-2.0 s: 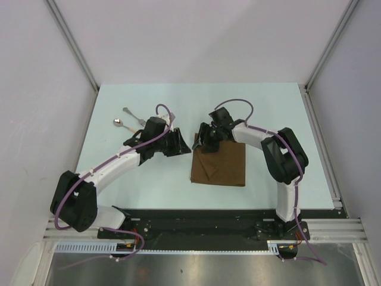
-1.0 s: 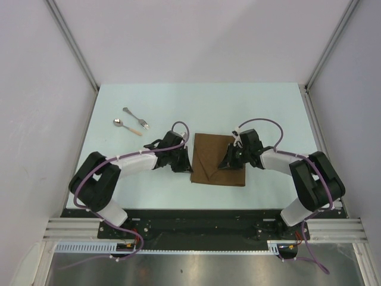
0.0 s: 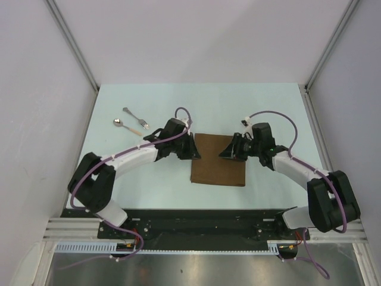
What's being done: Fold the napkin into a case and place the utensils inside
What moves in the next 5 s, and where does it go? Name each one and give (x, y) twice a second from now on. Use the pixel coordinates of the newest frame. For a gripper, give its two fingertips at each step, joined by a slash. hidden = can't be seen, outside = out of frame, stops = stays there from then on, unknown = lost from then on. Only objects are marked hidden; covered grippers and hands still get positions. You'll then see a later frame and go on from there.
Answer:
brown cloth napkin: (218, 160) (218, 160) (218, 160) (218, 160) (218, 160) (218, 160) (218, 160) (218, 160) (218, 160) (220, 159) (236, 154)
robot's left gripper: (200, 158)/(200, 157) (196, 176)/(196, 176) (197, 174)/(197, 174) (200, 140)/(200, 140) (198, 140)/(198, 140) (200, 131)/(200, 131) (192, 135)/(194, 134) (186, 124)/(192, 121) (194, 151)/(201, 150) (194, 148)/(201, 146) (200, 139)/(207, 137)
robot's right gripper: (220, 155)/(223, 156) (239, 179)/(239, 179) (244, 169)/(245, 169) (241, 141)/(241, 141) (243, 140)/(243, 140) (238, 134)/(239, 134) (242, 136)/(243, 137) (244, 158)/(252, 162) (240, 181)/(248, 186) (244, 182)/(244, 182) (273, 155)/(273, 155)

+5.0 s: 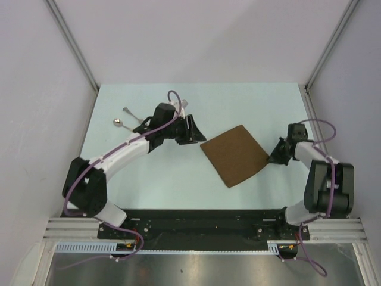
brown cloth napkin: (235, 155) (247, 143) (247, 143) (248, 145) (250, 150) stops
robot's left gripper: (198, 141)/(205, 139) (209, 142)/(217, 141) (215, 152)/(222, 150) (222, 161)/(224, 161) (227, 175)/(233, 173) (218, 167)/(224, 165) (216, 166)/(222, 164) (215, 161)/(221, 159) (213, 140)/(219, 138) (210, 135)/(216, 132) (210, 134)/(215, 132)
robot's right gripper: (269, 161)/(269, 161) (273, 122)/(279, 125) (272, 151)/(277, 155) (272, 160)/(277, 166) (279, 165)/(281, 167) (281, 163)/(283, 165) (281, 163)/(282, 163) (276, 159)/(276, 159) (247, 146)/(247, 146) (233, 134)/(233, 134) (225, 132)/(225, 132)

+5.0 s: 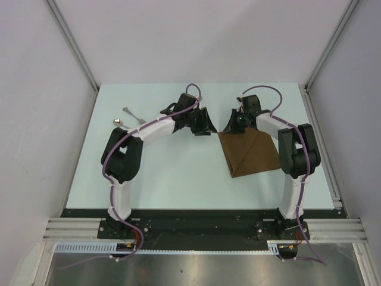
robot's left gripper: (210, 134)/(216, 131) (213, 132)/(218, 130) (219, 134)/(223, 132) (231, 137)/(232, 136) (225, 137)/(227, 137) stops
robot's right gripper: (225, 132)/(225, 132) (223, 134)/(223, 134) (235, 123)/(239, 125) (258, 124)/(260, 125) (259, 127)/(260, 128) (257, 121)/(258, 121) (259, 123)/(260, 125) (235, 137)/(237, 138) (225, 163)/(226, 164) (225, 161)/(227, 162) (228, 171)/(230, 172)

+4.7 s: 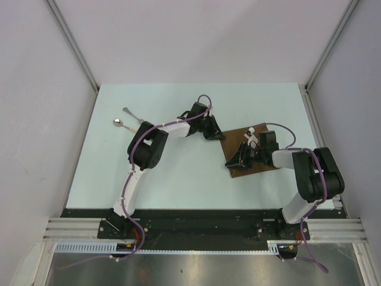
robot's left gripper: (225, 139)/(225, 138) (225, 139)/(226, 139) (225, 138)/(225, 137) (220, 126)/(229, 123) (206, 126)/(215, 123) (198, 140)/(206, 137) (199, 140)/(206, 137) (199, 140)/(207, 137) (199, 145)/(211, 139) (213, 143)/(224, 137) (217, 144)/(226, 139)
robot's right gripper: (226, 164)/(227, 166) (229, 167)/(230, 168) (229, 170)/(232, 173) (231, 147)/(247, 148) (224, 157)/(238, 154) (230, 169)/(236, 167) (229, 169)/(234, 167) (229, 171)/(234, 169) (232, 169)/(232, 169) (233, 165)/(233, 165) (233, 166)/(233, 166)

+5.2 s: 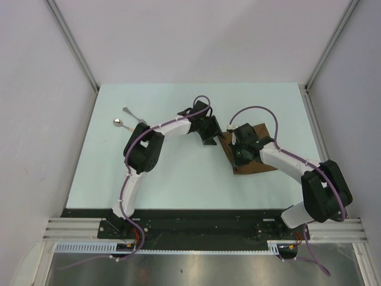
brown cloth napkin: (250, 150) (250, 150) (234, 154) (218, 158) (213, 159) (207, 159) (175, 156) (164, 161) (185, 160) (200, 157) (202, 156)
robot's left gripper: (217, 144)/(225, 139) (221, 142)/(225, 140) (215, 143)/(215, 143) (188, 145)/(188, 145) (187, 144)/(187, 144) (185, 142)/(185, 142) (152, 124)/(152, 124) (175, 136)/(175, 136) (213, 138)/(213, 138) (228, 136)/(228, 136) (229, 136)/(229, 136)
robot's right gripper: (234, 164)/(234, 164) (234, 164)/(234, 164) (223, 166)/(223, 166) (195, 176)/(195, 176) (193, 175)/(193, 175) (188, 175)/(188, 175) (151, 164)/(151, 164) (167, 173)/(167, 173) (207, 172)/(207, 172) (222, 168)/(222, 168) (224, 167)/(224, 167)

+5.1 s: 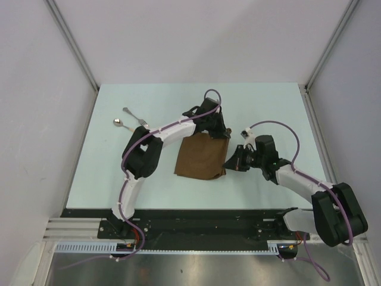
brown cloth napkin: (202, 155) (178, 144) (140, 143) (147, 157) (168, 167) (185, 163) (194, 165) (197, 170) (198, 173) stops
robot's left gripper: (229, 135)/(229, 135) (182, 111)/(182, 111) (129, 112)/(129, 112) (156, 132)/(156, 132) (194, 147)/(194, 147) (210, 145)/(210, 145) (218, 134)/(220, 133) (212, 120)/(219, 116) (205, 141)/(210, 140) (211, 146)/(214, 145) (196, 140)/(197, 139)
robot's right gripper: (222, 167)/(222, 167) (180, 148)/(180, 148) (136, 155)/(136, 155) (161, 170)/(161, 170) (195, 179)/(195, 179) (211, 178)/(211, 178) (219, 186)/(219, 186) (223, 185)/(230, 187) (228, 156)/(235, 160) (228, 156)/(230, 157) (229, 153)/(229, 153)

